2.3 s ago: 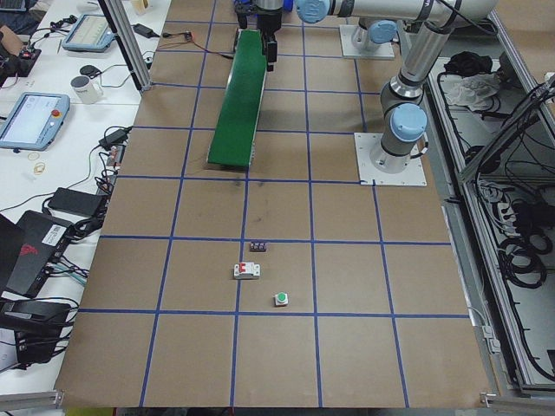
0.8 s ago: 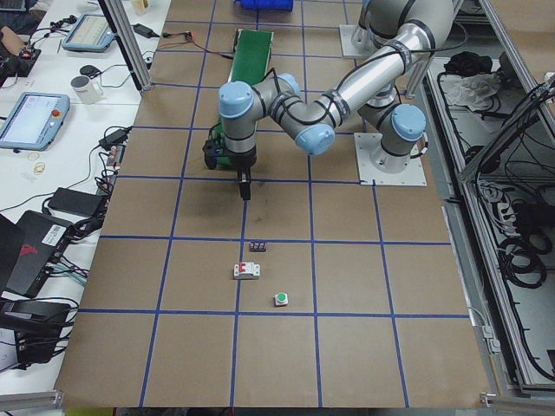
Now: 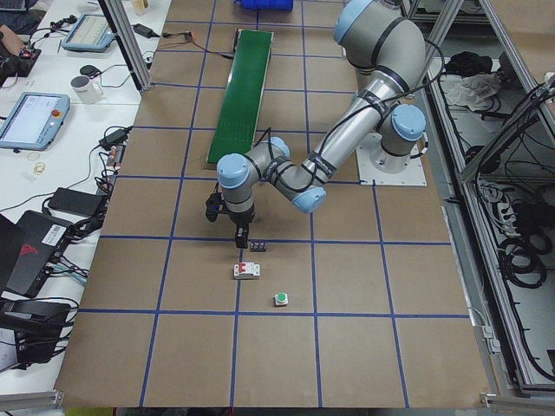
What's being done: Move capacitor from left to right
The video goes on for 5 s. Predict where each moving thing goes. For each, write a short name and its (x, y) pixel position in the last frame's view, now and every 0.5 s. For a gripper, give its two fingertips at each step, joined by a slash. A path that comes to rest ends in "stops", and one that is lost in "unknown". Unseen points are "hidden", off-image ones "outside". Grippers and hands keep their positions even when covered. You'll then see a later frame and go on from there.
small dark cylindrical capacitor: (258, 247) (258, 247) (258, 247) (258, 247) (257, 247) (257, 246) (253, 223) (248, 191) (243, 152) (238, 141) (234, 139)
robot's left gripper: (245, 245)/(249, 222) (252, 246)/(256, 223) (257, 252)/(260, 229) (258, 253)/(261, 231) (258, 250)/(261, 235) (259, 248)/(261, 239) (258, 239)/(260, 231) (248, 183)/(249, 175) (245, 148)/(246, 142) (237, 147)/(238, 140) (235, 142)/(237, 136)

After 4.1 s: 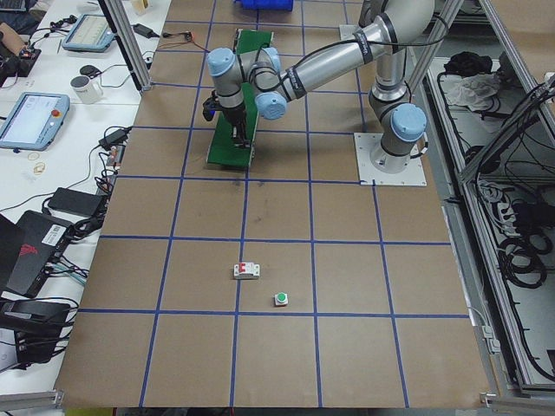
small dark cylindrical capacitor: (242, 143) (237, 141) (233, 139) (228, 139) (224, 140) (227, 131) (230, 121) (231, 114) (233, 107) (234, 99) (236, 92)
robot's left gripper: (244, 148)/(245, 141) (236, 144)/(238, 138) (235, 142)/(237, 136) (231, 144)/(233, 138) (225, 144)/(227, 137) (224, 140)/(228, 124) (240, 118)/(243, 102) (258, 88)/(262, 72) (261, 74)/(265, 57) (257, 78)/(260, 62) (257, 74)/(259, 58)
robot's right gripper: outside outside outside outside outside (260, 11)/outside (254, 29)/(255, 17) (247, 41)/(248, 31) (249, 46)/(249, 39) stops

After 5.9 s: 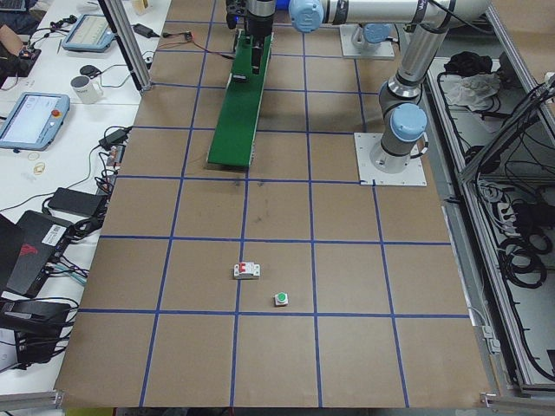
small dark cylindrical capacitor: (239, 78) (241, 71) (243, 64) (245, 58) (246, 52) (247, 47) hidden hidden hidden hidden hidden
robot's right gripper: (249, 46)/(249, 39) (249, 46)/(249, 39) (249, 46)/(250, 40) (249, 48)/(251, 42) (249, 49)/(251, 42) (250, 49)/(251, 42) (251, 45)/(252, 41) (248, 26)/(248, 21) outside outside outside

